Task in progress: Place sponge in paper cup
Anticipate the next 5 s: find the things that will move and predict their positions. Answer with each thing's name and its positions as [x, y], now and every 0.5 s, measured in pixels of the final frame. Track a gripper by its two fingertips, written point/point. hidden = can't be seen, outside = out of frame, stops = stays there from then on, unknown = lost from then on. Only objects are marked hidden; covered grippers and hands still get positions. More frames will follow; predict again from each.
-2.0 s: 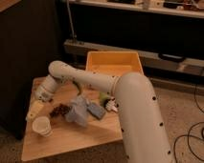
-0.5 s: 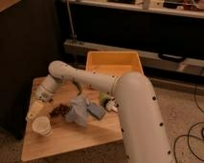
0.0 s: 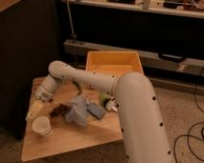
robot's right gripper: [27, 120]/[29, 104] [33, 110]/[41, 92] [54, 101]/[65, 82] [55, 102]/[67, 83] [68, 113]/[81, 96] [80, 117]/[92, 102] [86, 113]/[98, 99] [85, 114]/[97, 100] [78, 120]/[89, 102] [82, 114]/[94, 99] [84, 115]/[95, 101]

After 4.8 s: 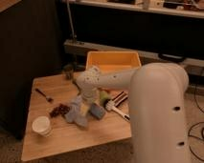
blue sponge: [96, 110] [96, 110] [99, 109] [98, 109] [88, 108] [76, 107] [62, 107] [50, 111] [48, 109] [46, 109] [40, 115]
robot's right gripper: [83, 115]/[94, 100] [86, 116]/[97, 103] [91, 112]/[95, 108] [93, 110]/[94, 109] [84, 102]/[84, 101] [76, 97]/[76, 96] [56, 109]/[57, 108] [47, 108]/[47, 107] [44, 107]/[45, 106] [41, 109]/[41, 108] [36, 115]/[36, 114]

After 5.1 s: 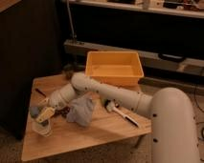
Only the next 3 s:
blue sponge: [39, 116] [37, 118] [35, 120] [37, 121] [38, 121] [38, 121] [39, 123]
robot's right gripper: [35, 116]/[35, 114] [32, 118]/[32, 117] [30, 120]/[30, 119] [33, 121]/[33, 120] [36, 124]/[34, 116] [38, 129]/[33, 111] [39, 130]/[34, 111]

